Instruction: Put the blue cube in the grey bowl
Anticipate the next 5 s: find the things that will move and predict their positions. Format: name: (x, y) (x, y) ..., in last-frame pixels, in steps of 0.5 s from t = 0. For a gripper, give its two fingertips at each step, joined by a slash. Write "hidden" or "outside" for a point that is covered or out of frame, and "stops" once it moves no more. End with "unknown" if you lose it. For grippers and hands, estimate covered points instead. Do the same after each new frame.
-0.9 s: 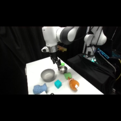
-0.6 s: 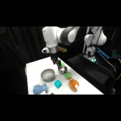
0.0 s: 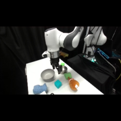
blue cube: (58, 84) (58, 84) (58, 84) (58, 84) (58, 84) (58, 84) (58, 84) (57, 81) (54, 77) (50, 73) (48, 71)
gripper: (54, 69)/(59, 73) (55, 74)/(60, 79) (56, 78)/(61, 84) (56, 81)/(61, 87) (55, 80)/(60, 86) (55, 81)/(60, 86) (56, 82)/(59, 86) (56, 81)/(58, 84) (54, 77)/(56, 80) (50, 72)/(52, 75) (47, 68)/(48, 71)

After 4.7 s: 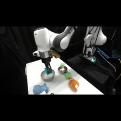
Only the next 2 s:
blue cube: (48, 71) (48, 71) (47, 71) (48, 73) (49, 75)
gripper: (48, 70)/(49, 73) (47, 68)/(48, 71) (47, 71)/(48, 73) (47, 70)/(47, 75) (45, 67)/(46, 72)

